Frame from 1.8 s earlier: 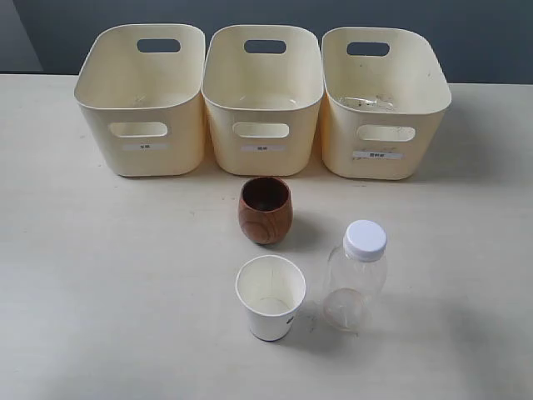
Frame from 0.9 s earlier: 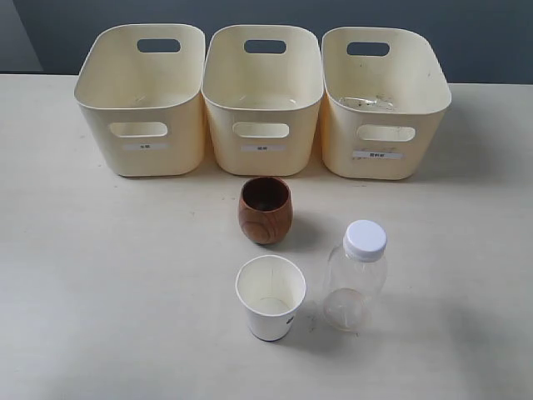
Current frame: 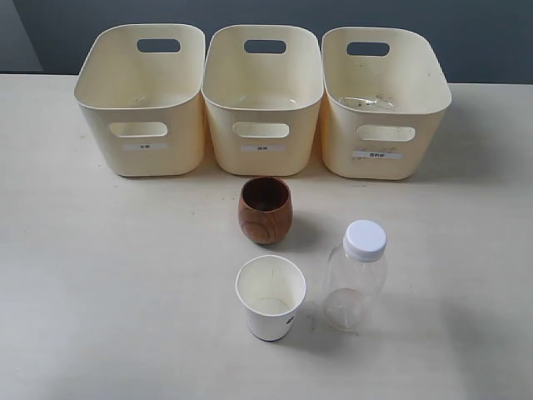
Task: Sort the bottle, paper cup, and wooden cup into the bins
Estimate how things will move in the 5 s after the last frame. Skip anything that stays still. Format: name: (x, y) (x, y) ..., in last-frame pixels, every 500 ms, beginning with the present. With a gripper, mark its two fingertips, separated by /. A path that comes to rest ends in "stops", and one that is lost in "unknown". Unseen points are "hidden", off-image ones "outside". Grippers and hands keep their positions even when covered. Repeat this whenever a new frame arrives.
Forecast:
black robot gripper: outside outside outside outside (505, 62)/(496, 127) (469, 93)/(477, 150) (411, 146)/(443, 188) (352, 198)/(410, 226) (343, 225)/(394, 256) (336, 249)/(378, 284) (328, 249)/(366, 281)

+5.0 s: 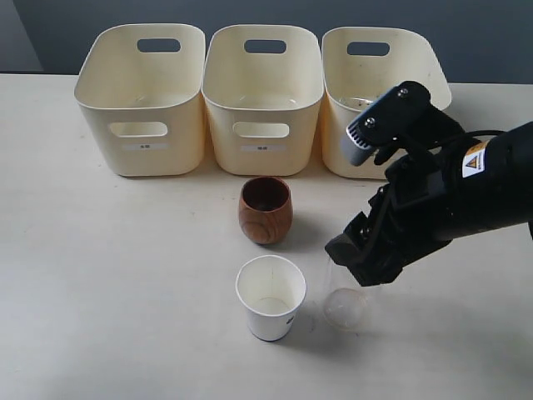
clear plastic bottle with white cap: (355, 276) (355, 276) (355, 276) (355, 276) (355, 276) (355, 276) (355, 276) (354, 268) (361, 202) (389, 75) (401, 27)
black robot gripper: (328, 249)/(366, 281) (328, 249)/(366, 281) (331, 256)/(368, 286) (335, 256)/(370, 287) (338, 256)/(371, 287) (336, 259)/(366, 288) (337, 261)/(359, 290) (344, 252)/(363, 288) (358, 188)/(382, 232) (374, 107)/(397, 152) (365, 17)/(398, 25)

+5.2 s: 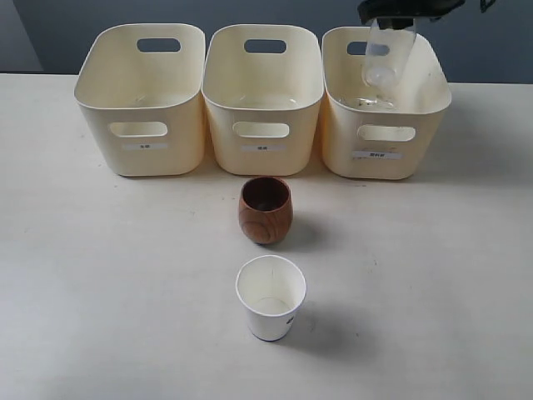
clear plastic bottle with white cap: (390, 45) (379, 78) (372, 89) stops
black robot gripper: (365, 17)/(398, 25) (352, 61)/(381, 67) (344, 71)/(371, 79) (343, 72)/(367, 82) (343, 73)/(361, 85) (350, 65)/(365, 78) (378, 25)/(386, 40) (285, 58)/(291, 84) (216, 155)/(235, 180) (216, 189)/(238, 209) (215, 198)/(239, 216)

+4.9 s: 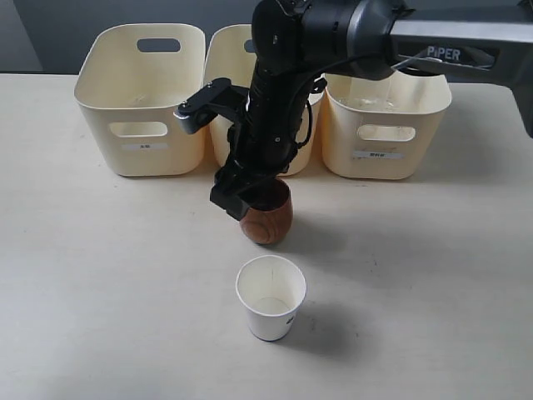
brown wooden cup: (266, 210) (266, 210) (266, 210) (266, 210) (266, 210) (236, 175) (207, 141) (183, 117) (168, 108) (153, 99) (147, 101)
black robot gripper: (215, 198)/(239, 216) (214, 198)/(238, 217) (214, 199)/(238, 219) (216, 211)/(239, 227) (218, 213)/(242, 229) (192, 191)/(212, 204) (166, 168)/(181, 178) (144, 147)/(156, 155) (128, 128)/(139, 136) (113, 109)/(122, 116) (109, 106)/(119, 114)

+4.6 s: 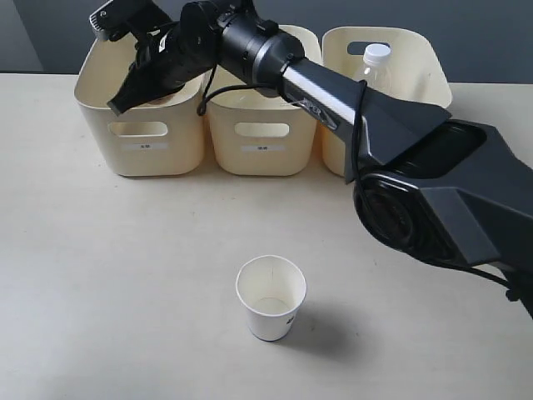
brown wooden cup: (150, 97) (147, 102) (144, 106) (141, 110) (136, 113) (132, 116) stops
black robot gripper: (110, 105)/(119, 112) (109, 106)/(119, 114) (109, 108)/(118, 115) (108, 109)/(117, 117) (100, 88)/(111, 97) (92, 67)/(104, 78) (91, 118)/(109, 130) (93, 186)/(117, 199) (152, 273)/(174, 281) (225, 363)/(243, 367) (217, 365)/(235, 369)

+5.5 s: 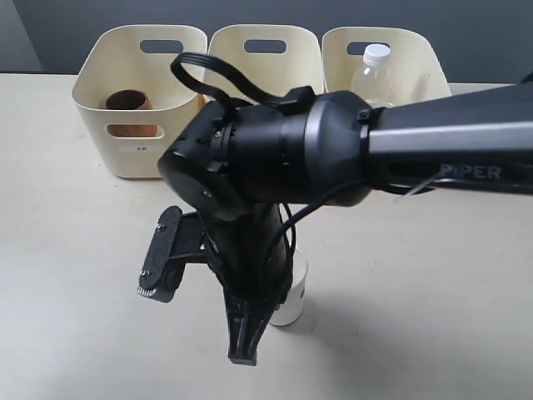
white paper cup: (277, 284) hidden (282, 32) (266, 68) (268, 97) (269, 102) (252, 112) stops
black robot gripper: (233, 358)/(252, 362) (198, 167)/(219, 171) (234, 60)/(247, 69) (228, 90)/(239, 97) (235, 117)/(245, 123) (236, 119)/(247, 124) (236, 119)/(247, 124) (235, 118)/(247, 126) (249, 82)/(272, 79) (260, 55)/(282, 53) outside

